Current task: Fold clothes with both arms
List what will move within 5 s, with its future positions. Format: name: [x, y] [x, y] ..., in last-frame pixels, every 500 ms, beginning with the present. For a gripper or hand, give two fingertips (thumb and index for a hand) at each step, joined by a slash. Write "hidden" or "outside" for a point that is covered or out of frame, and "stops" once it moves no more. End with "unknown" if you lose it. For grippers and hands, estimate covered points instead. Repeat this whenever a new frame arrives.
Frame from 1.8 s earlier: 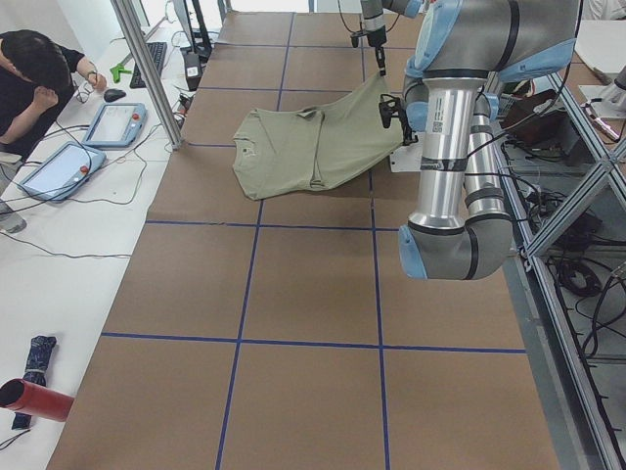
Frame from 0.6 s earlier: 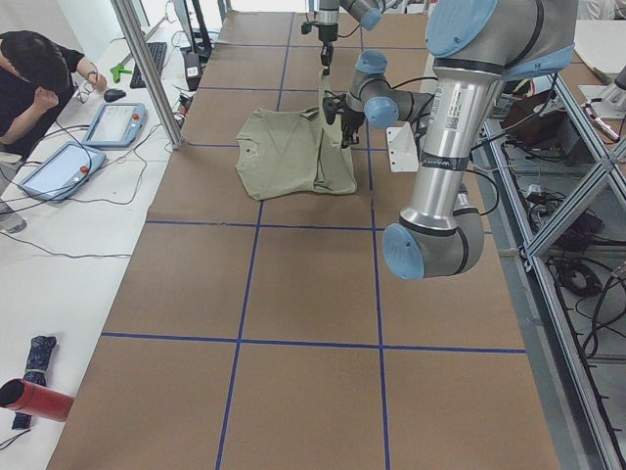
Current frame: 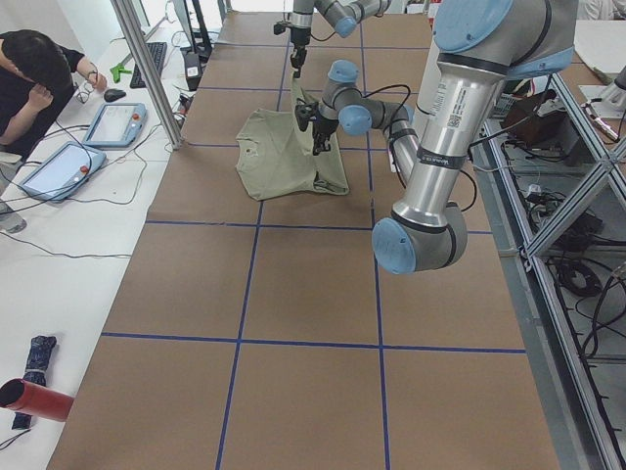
hand on the left: [44, 87]/[50, 92] [33, 84]/[40, 86] [23, 82]/[30, 80] [18, 80]/[25, 77] outside outside outside outside outside outside outside
hand on the right: [96, 88]/[102, 92] [85, 84]/[86, 87] [74, 80]/[70, 81] [52, 62]/[46, 61] [18, 31]/[14, 27] outside outside outside outside outside outside
robot's left gripper: [315, 155]/[314, 154] [286, 169]/[285, 168] [275, 177]/[275, 176] [264, 184]/[263, 183] [257, 185]/[256, 184] [255, 181]/[255, 179] [254, 183]/[254, 181] [254, 188]/[250, 170] [254, 180]/[251, 160] [257, 173]/[253, 153] [258, 171]/[254, 151]
robot's right gripper: [297, 78]/[297, 78] [282, 81]/[282, 81] [266, 92]/[267, 92] [258, 94]/[259, 93] [255, 93]/[256, 93] [251, 97]/[252, 96] [249, 100]/[252, 97] [248, 100]/[258, 93] [278, 100]/[285, 93] [303, 104]/[308, 96] [310, 114]/[314, 105]

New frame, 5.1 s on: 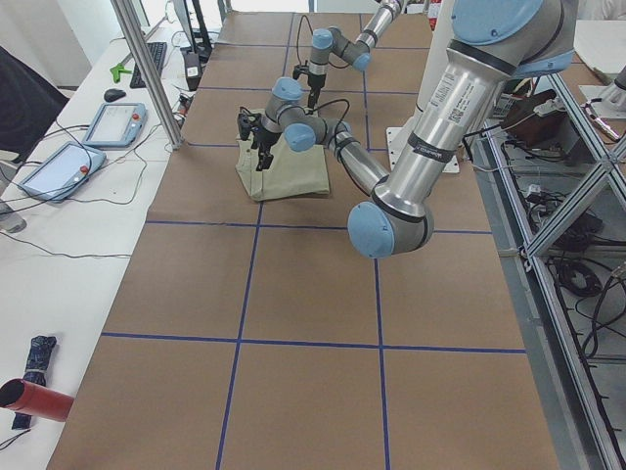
olive green shirt: [283, 155] [285, 153] [289, 149] [312, 129] [330, 117] [337, 117] stops
hand on the left: outside outside outside outside [4, 68]/[1, 62] [10, 46]/[3, 41] [17, 35]/[6, 31] [23, 38]/[12, 34] [29, 42]/[17, 38] stops
hand on the right: outside outside outside [11, 31]/[9, 28] [49, 79]/[45, 86] [60, 87]/[58, 94] [67, 92]/[65, 98] stops
robot's left gripper: [258, 171]/[254, 150] [258, 170]/[254, 150] [258, 168]/[254, 148] [259, 164]/[255, 144] [259, 165]/[256, 145] [261, 166]/[257, 145] [292, 160]/[287, 140] [335, 158]/[327, 139] [342, 163]/[334, 146] stops
robot's right gripper: [311, 115]/[314, 107] [312, 112]/[313, 111] [317, 104]/[317, 104] [340, 90]/[340, 89] [377, 91]/[377, 90] [392, 93]/[391, 88] [354, 80]/[357, 74] [326, 63]/[332, 60] stops

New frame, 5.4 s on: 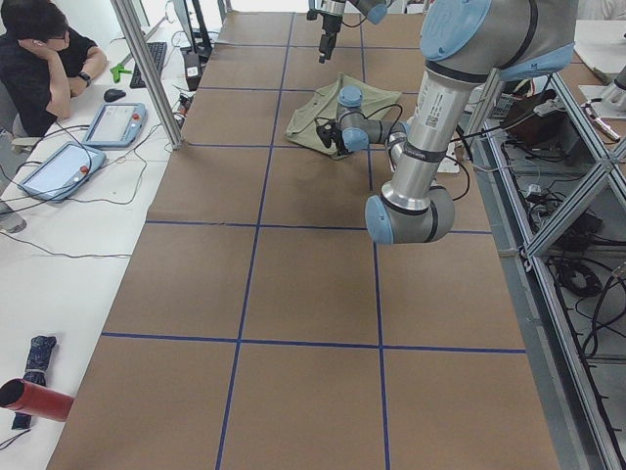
olive green shirt: [340, 117] [336, 118] [331, 120] [319, 129] [307, 138] [295, 145] [284, 146] stops
hand on the left: [31, 43]/[20, 39] [38, 41]/[27, 38] [44, 39]/[33, 36] [43, 38]/[31, 36] [42, 38]/[30, 36] [41, 37]/[28, 35] [39, 37]/[27, 34] [30, 40]/[19, 38] [21, 44]/[11, 41] [18, 47]/[8, 44] [16, 48]/[6, 46]
hand on the right: [71, 89]/[68, 96] [74, 87]/[72, 94] [77, 85]/[75, 92] [77, 85]/[75, 92] [77, 85]/[75, 92] [77, 85]/[75, 92] [77, 85]/[75, 92] [105, 69]/[109, 73] [139, 57]/[148, 58] [153, 58]/[163, 59] [156, 59]/[164, 61]
robot's left gripper: [340, 156]/[338, 152] [331, 151]/[331, 150] [307, 156]/[307, 155] [280, 166]/[279, 165] [252, 167]/[251, 166] [228, 160]/[228, 159] [218, 150]/[218, 148] [214, 156]/[214, 140] [222, 165]/[224, 145] [244, 175]/[246, 152] [253, 174]/[255, 151]
robot's right gripper: [322, 64]/[327, 61] [321, 64]/[327, 60] [320, 63]/[326, 60] [318, 62]/[324, 60] [318, 62]/[324, 60] [317, 62]/[324, 59] [318, 60]/[324, 57] [317, 61]/[324, 59] [314, 78]/[319, 71] [312, 106]/[313, 94] [323, 122]/[319, 106]

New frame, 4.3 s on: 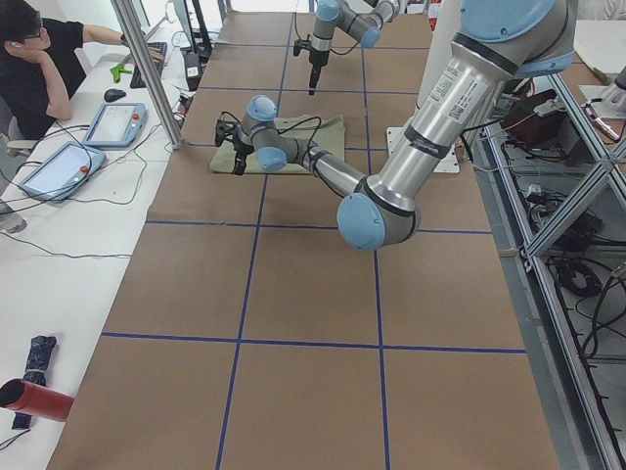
hand on the left: [19, 46]/[9, 43] [17, 48]/[7, 45] [15, 50]/[5, 47] [14, 51]/[3, 48] [14, 51]/[3, 48] [14, 51]/[3, 48] [14, 49]/[3, 45] [78, 60]/[77, 61] [134, 71]/[141, 77] stops
robot's left gripper: [235, 174]/[237, 152] [251, 174]/[254, 151] stops
robot's right gripper: [311, 96]/[314, 86] [319, 117]/[317, 102] [325, 124]/[319, 108] [325, 126]/[319, 110] [325, 125]/[319, 110] [323, 120]/[317, 104] [320, 112]/[315, 97] [308, 118]/[304, 103] [300, 128]/[295, 113] [295, 122]/[291, 107] [293, 116]/[290, 102]

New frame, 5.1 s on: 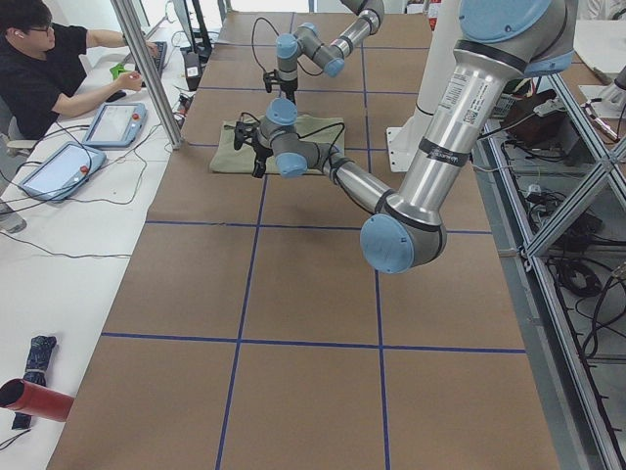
black keyboard: [150, 64] [154, 62] [158, 60] [162, 58] stops
hand on the left: [136, 74]/[143, 79] [129, 64]/[136, 69] [122, 54]/[129, 59] [93, 45]/[99, 46] [42, 36]/[47, 32] [28, 34]/[34, 29] [22, 34]/[30, 28] [32, 36]/[41, 31] [44, 37]/[54, 34] [56, 39]/[66, 37] [55, 38]/[65, 36]
hand on the right: [151, 52]/[158, 54] [150, 51]/[157, 52] [149, 50]/[157, 51] [148, 49]/[156, 50] [148, 49]/[156, 49] [130, 56]/[137, 58] [110, 65]/[116, 68] [104, 70]/[108, 75] [100, 76]/[103, 82] [96, 81]/[97, 88] [95, 82]/[96, 89]
robot's left gripper: [254, 175]/[257, 153] [254, 172]/[257, 149] [255, 164]/[258, 141] [255, 162]/[258, 139] [255, 160]/[258, 137] stops
robot's right gripper: [293, 116]/[289, 101] [285, 120]/[281, 107] [271, 121]/[267, 107] [267, 121]/[263, 107] [263, 117]/[260, 103] [258, 115]/[255, 100] [246, 120]/[243, 106] [241, 126]/[238, 111] [241, 128]/[238, 113] [241, 125]/[238, 110] [236, 109]/[233, 95]

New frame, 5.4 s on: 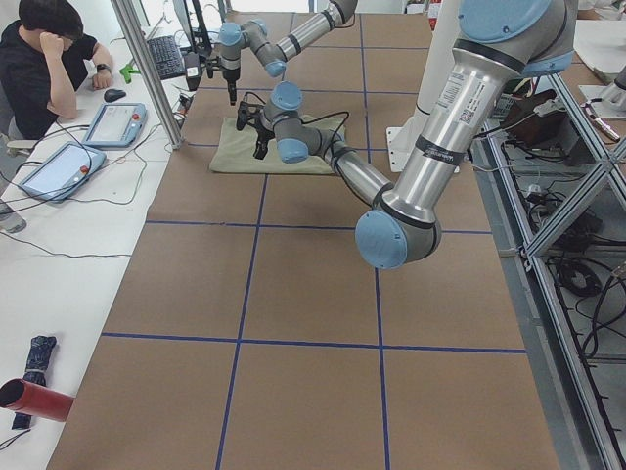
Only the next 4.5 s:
hand on the left: [53, 36]/[62, 35] [56, 37]/[66, 37] [64, 42]/[74, 42] [80, 51]/[90, 53] [97, 61]/[105, 64] [104, 66]/[111, 69] [104, 66]/[111, 69] [104, 64]/[111, 67] stops
robot's left gripper: [256, 156]/[259, 133] [268, 158]/[270, 134] [298, 158]/[293, 135] [330, 161]/[321, 141] [341, 169]/[331, 150] [342, 172]/[331, 154] [344, 174]/[333, 156] [344, 174]/[334, 158] stops
robot's right gripper: [233, 105]/[231, 91] [243, 100]/[241, 87] [271, 100]/[268, 89] [295, 97]/[294, 88] [304, 97]/[303, 87] stops

